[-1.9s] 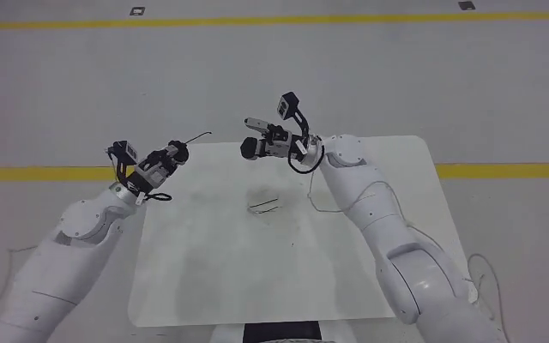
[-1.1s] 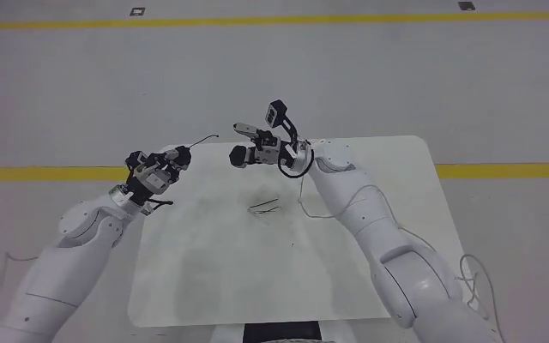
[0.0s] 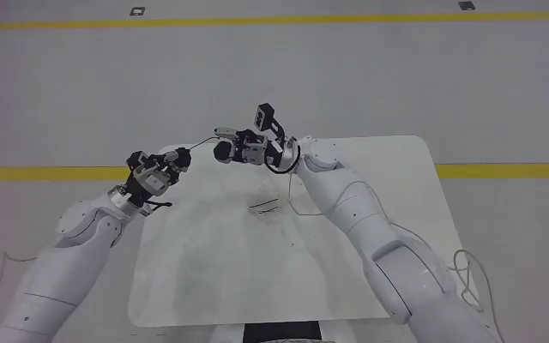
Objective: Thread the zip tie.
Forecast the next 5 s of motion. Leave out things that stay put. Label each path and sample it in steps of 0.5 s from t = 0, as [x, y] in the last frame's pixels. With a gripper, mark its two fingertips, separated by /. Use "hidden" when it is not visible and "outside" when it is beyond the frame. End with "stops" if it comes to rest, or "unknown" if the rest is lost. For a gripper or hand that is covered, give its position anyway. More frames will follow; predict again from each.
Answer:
black zip tie: [202, 142] [202, 142] [202, 142] [202, 142] [202, 142] [202, 142] [203, 142] [205, 142] [201, 148] [195, 154] [197, 161]
robot's left gripper: [189, 150]/[188, 150] [189, 150]/[188, 150] [189, 150]/[188, 150] [189, 150]/[188, 150] [189, 150]/[188, 150] [189, 150]/[188, 150] [189, 150]/[188, 150] [191, 150]/[186, 145] [202, 168]/[166, 131] [206, 176]/[165, 137] [207, 173]/[168, 136]
robot's right gripper: [217, 127]/[215, 152] [215, 131]/[215, 143] [216, 132]/[216, 136] [219, 130]/[218, 136] [218, 131]/[217, 139] [216, 133]/[215, 139] [214, 136]/[214, 137] [216, 135]/[216, 135] [209, 140]/[209, 140] [208, 142]/[208, 143] [206, 153]/[206, 154]

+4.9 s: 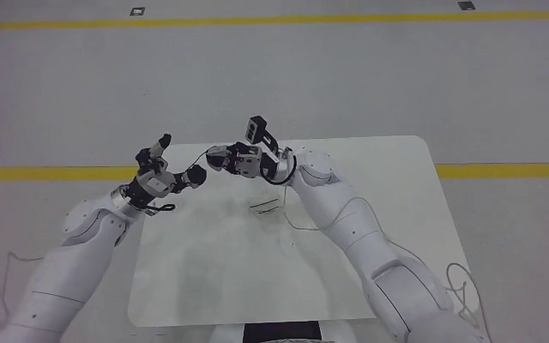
black zip tie: [196, 160] [197, 165] [197, 165] [195, 166] [183, 160] [172, 155] [158, 154] [150, 153] stops
robot's left gripper: [207, 173]/[166, 135] [203, 163]/[192, 151] [203, 163]/[200, 160] [202, 163]/[201, 163] [190, 158]/[190, 157] [184, 151]/[184, 151] [160, 150]/[160, 150] [155, 147]/[154, 147] stops
robot's right gripper: [206, 152]/[206, 152] [206, 159]/[206, 159] [206, 160]/[206, 160] [205, 163]/[205, 164] [218, 141]/[216, 161] [235, 128]/[229, 165] [228, 155]/[259, 165] [231, 162]/[266, 162] [233, 190]/[273, 179] [233, 201]/[274, 193] [231, 202]/[273, 199]

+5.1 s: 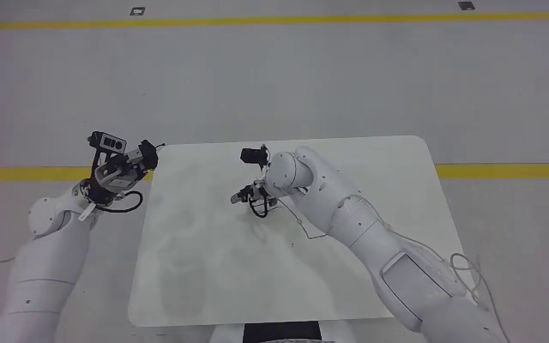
robot's right gripper: [229, 200]/[271, 198] [238, 196]/[270, 197] [252, 195]/[269, 195] [255, 202]/[271, 202] [259, 202]/[276, 201] [253, 202]/[274, 200] [256, 204]/[275, 203] [253, 201]/[271, 200] [253, 198]/[274, 192] [252, 201]/[275, 190] [246, 207]/[283, 187]

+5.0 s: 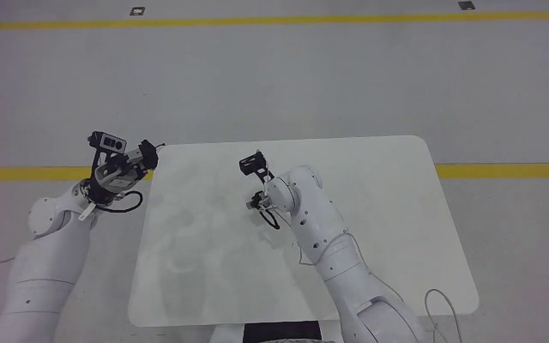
robot's right gripper: [246, 207]/[283, 187] [244, 207]/[275, 173] [242, 213]/[270, 177] [244, 211]/[269, 172] [255, 206]/[271, 174] [266, 195]/[266, 193] [262, 203]/[265, 196] [262, 206]/[266, 198] [264, 202]/[264, 201] [265, 196]/[265, 196] [268, 190]/[268, 190]

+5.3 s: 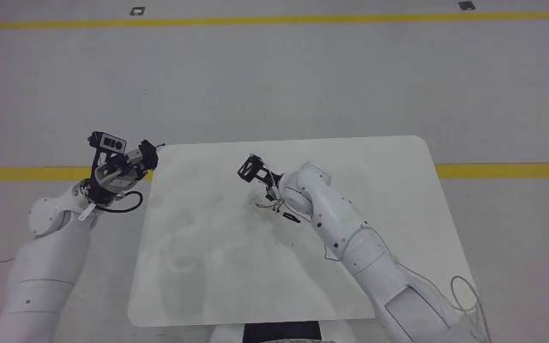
black zip tie: [150, 153] [150, 153] [150, 153] [150, 153] [159, 158] [174, 168] [181, 168] [185, 167] stops
black zip tie: [268, 188] [263, 174] [264, 162] [266, 144] [256, 131] [241, 125] [224, 132] [211, 140] [209, 141] [207, 142] [205, 144]
robot's left gripper: [155, 147]/[154, 147] [155, 147]/[154, 147] [155, 147]/[154, 147] [155, 147]/[154, 147] [155, 147]/[154, 147] [175, 162]/[175, 162] [191, 164]/[191, 163] stops
robot's right gripper: [269, 187]/[269, 186] [264, 169]/[264, 168] [260, 169]/[261, 168] [268, 139]/[268, 139] [259, 128]/[259, 128] [247, 119]/[247, 119] [218, 130]/[219, 130] [210, 136]/[210, 136] stops

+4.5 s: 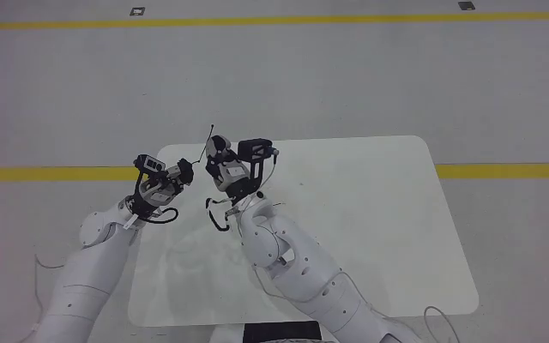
black zip tie: [207, 142] [205, 144] [205, 144] [205, 143] [206, 144] [205, 145] [205, 147] [208, 147] [206, 150] [207, 153] [202, 154]
robot's right gripper: [207, 138]/[208, 138] [206, 138]/[207, 138] [205, 141]/[205, 141] [206, 139]/[206, 139] [206, 139]/[207, 139] [205, 141]/[206, 140] [202, 143]/[203, 143] [210, 142]/[210, 142] [207, 145]/[207, 145] [208, 149]/[209, 149] [203, 151]/[204, 151]

